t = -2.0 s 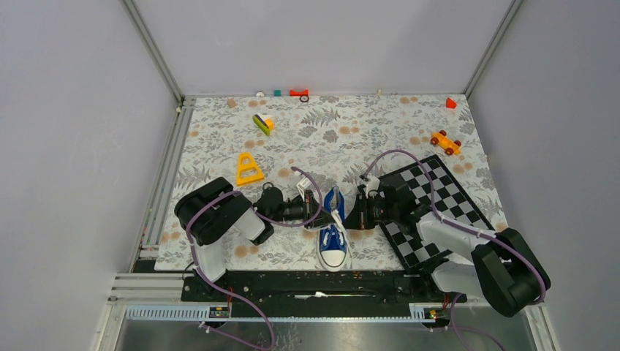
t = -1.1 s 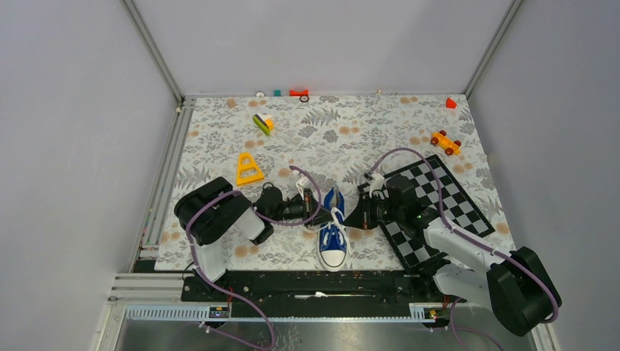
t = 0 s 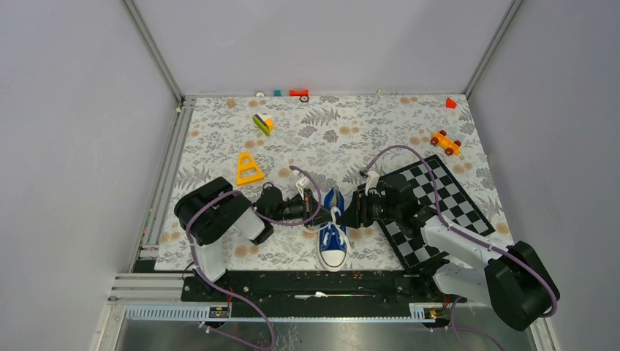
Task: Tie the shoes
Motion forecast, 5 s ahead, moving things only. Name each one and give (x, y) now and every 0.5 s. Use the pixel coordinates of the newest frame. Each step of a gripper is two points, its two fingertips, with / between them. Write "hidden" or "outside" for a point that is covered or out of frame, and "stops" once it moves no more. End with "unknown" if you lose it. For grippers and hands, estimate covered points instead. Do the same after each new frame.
robot's left gripper: (337, 216)/(337, 216) (337, 216)/(337, 216) (337, 216)/(337, 216) (336, 217)/(336, 217) (333, 217)/(335, 219) (332, 212)/(335, 217) (330, 204)/(334, 211) (333, 208)/(337, 216) (333, 205)/(337, 213) (335, 209)/(339, 216) (335, 210)/(339, 217)

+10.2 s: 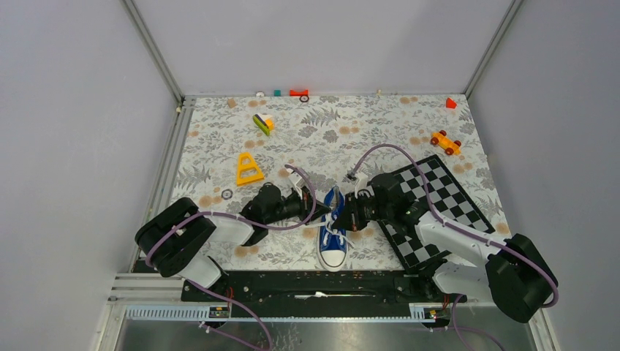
robot's right gripper: (332, 226)/(332, 226) (330, 234)/(330, 234) (326, 233)/(326, 233) (325, 233)/(327, 231) (327, 228)/(331, 226) (334, 217)/(339, 215) (340, 218)/(342, 217) (335, 224)/(336, 224) (333, 226)/(335, 224) (331, 230)/(335, 227) (326, 228)/(330, 225)

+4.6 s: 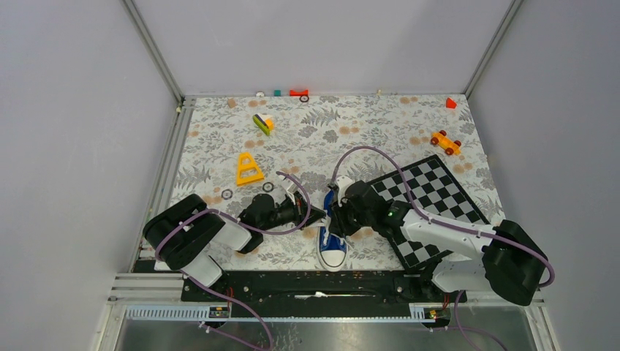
robot's right gripper: (329, 230)/(333, 227) (325, 227)/(329, 224) (323, 225)/(328, 222) (321, 225)/(326, 222) (325, 226)/(329, 223) (325, 229)/(329, 227) (324, 228)/(328, 226) (324, 227)/(329, 223) (325, 223)/(328, 220) (329, 217)/(329, 217) (333, 219)/(333, 219)

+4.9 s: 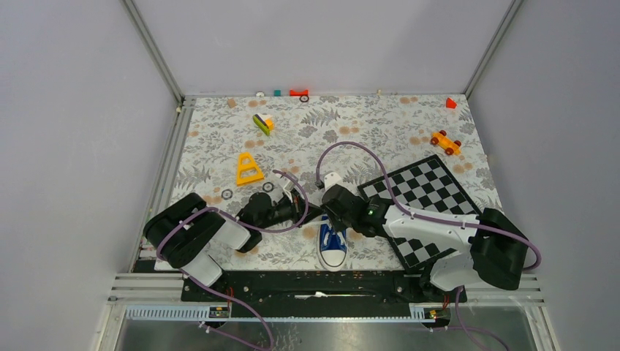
robot's right gripper: (332, 219)/(332, 219) (332, 220)/(333, 220) (332, 220)/(332, 220) (336, 219)/(336, 219) (339, 214)/(339, 214) (339, 212)/(339, 212) (340, 209)/(340, 209) (337, 213)/(340, 212) (331, 213)/(335, 212) (329, 217)/(334, 215) (331, 216)/(331, 216)

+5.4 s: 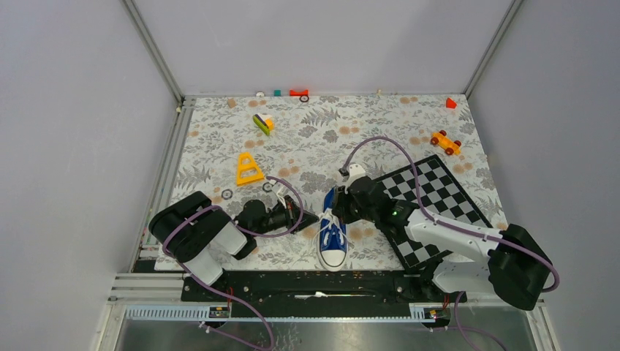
robot's left gripper: (319, 217)/(319, 217) (319, 217)/(319, 217) (319, 217)/(319, 217) (319, 217)/(319, 217) (319, 217)/(319, 217) (319, 217)/(319, 217) (318, 218)/(318, 218) (314, 219)/(314, 219) (310, 221)/(310, 221) (306, 220)/(306, 220) (304, 218)/(304, 218)
robot's right gripper: (333, 211)/(333, 211) (339, 209)/(339, 209) (338, 209)/(338, 209) (333, 210)/(336, 209) (332, 210)/(336, 209) (332, 208)/(332, 208) (334, 205)/(334, 205) (341, 213)/(341, 213) (349, 214)/(349, 214) (354, 214)/(354, 214) (357, 211)/(357, 211)

